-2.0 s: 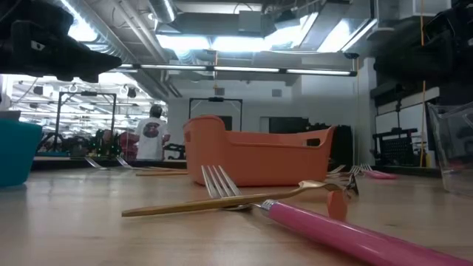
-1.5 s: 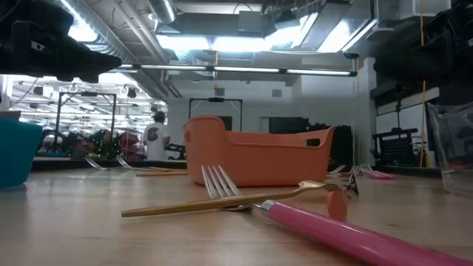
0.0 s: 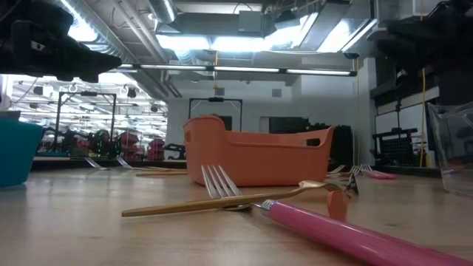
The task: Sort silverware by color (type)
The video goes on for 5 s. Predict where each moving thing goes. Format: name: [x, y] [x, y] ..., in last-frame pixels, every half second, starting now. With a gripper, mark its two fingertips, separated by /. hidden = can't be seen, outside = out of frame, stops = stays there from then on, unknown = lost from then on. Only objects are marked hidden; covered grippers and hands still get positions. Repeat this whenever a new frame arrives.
robot's right gripper: [386, 30]/[377, 43] [372, 29]/[369, 40] [360, 47]/[365, 52] [358, 54]/[365, 57] [355, 102]/[362, 103] [357, 141]/[365, 140] [358, 156]/[366, 156] [360, 167]/[369, 167] [359, 172]/[368, 172] stops

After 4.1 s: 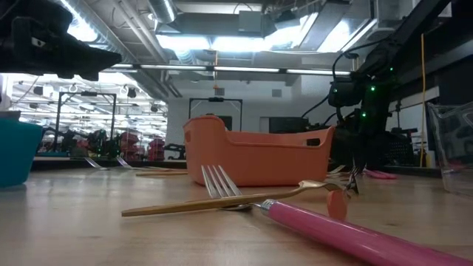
pink-handled fork: [372, 174] [372, 174] [371, 174] [369, 173] [366, 173] [361, 165] [352, 149] [336, 127] [299, 84] [287, 55] [276, 87]
pink-handled fork: [378, 173] [378, 173] [379, 173] [382, 173] [385, 174] [387, 174] stops
robot's right gripper: [359, 172]/[368, 172] [359, 172]/[368, 172] [358, 172]/[367, 172] [361, 178]/[369, 178] [363, 178]/[364, 178] [362, 175]/[363, 175] [353, 154]/[353, 154] [325, 124]/[326, 124] [289, 74]/[289, 75] [282, 37]/[282, 37] [261, 64]/[260, 65]

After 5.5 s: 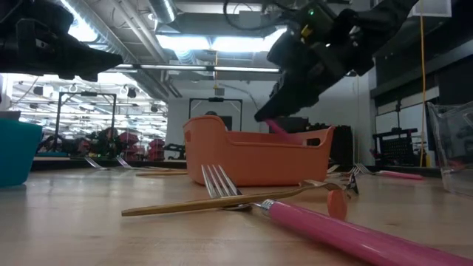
pink-handled fork: [265, 119] [263, 129] [263, 131] [265, 140] hidden hidden hidden hidden hidden hidden hidden
orange plastic basket: [257, 154] [259, 154] [259, 154] [263, 154] [269, 154] stops
robot's right gripper: [258, 117]/[258, 118] [260, 133]/[259, 133] [260, 133]/[259, 133] [258, 137]/[258, 138] [260, 154]/[260, 154] [260, 153]/[259, 154] [256, 145]/[253, 147] [270, 94]/[268, 96] [316, 59]/[316, 62] [364, 112]/[369, 112] [374, 151]/[380, 150]

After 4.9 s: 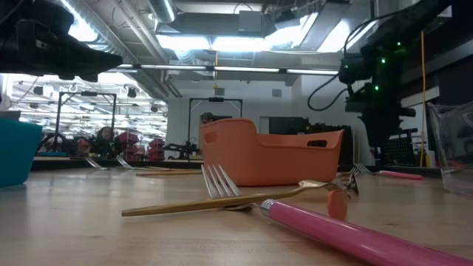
pink-handled fork: [389, 174] [389, 174] [390, 174] [391, 174] [391, 174] [390, 174] [386, 169] [368, 145] [351, 121] [327, 113] [299, 116]
robot's right gripper: [372, 147]/[379, 147] [371, 153]/[377, 153] [380, 172]/[386, 170] [379, 173]/[386, 171] [381, 174]/[387, 172] [379, 175]/[385, 174] [379, 175]/[380, 175] [374, 166]/[374, 166] [352, 128]/[352, 128] [307, 89]/[307, 89] [279, 89]/[279, 89]

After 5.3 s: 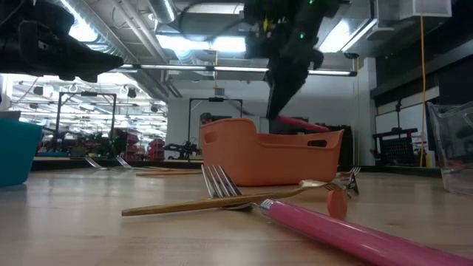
pink-handled fork: [280, 118] [278, 133] [275, 138] hidden hidden hidden hidden hidden hidden hidden hidden
robot's left gripper: [123, 62]/[123, 62] [123, 62]/[123, 62] [123, 62]/[123, 62] [123, 63]/[123, 63] [123, 64]/[123, 64] [123, 47]/[123, 47] [118, 14]/[116, 10] [138, 21]/[138, 13] [170, 45]/[175, 41] [167, 94]/[172, 91] [145, 127]/[148, 125]
robot's right gripper: [271, 118]/[271, 118] [263, 128]/[262, 128] [259, 135]/[259, 135] [256, 153]/[256, 153] [259, 154]/[257, 155] [271, 105]/[267, 108] [311, 49]/[307, 52] [327, 65]/[326, 68] [325, 68]/[323, 72] stops

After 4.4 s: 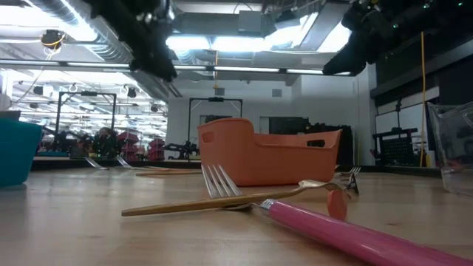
robot's left gripper: [171, 81]/[176, 78] [149, 120]/[153, 118] [139, 142]/[141, 141] [126, 156]/[127, 156] [114, 165]/[115, 166] [117, 165]/[118, 166] [122, 160]/[123, 162] [127, 160]/[128, 162] [123, 165]/[124, 166] [122, 167]/[123, 169] [123, 168]/[123, 168]

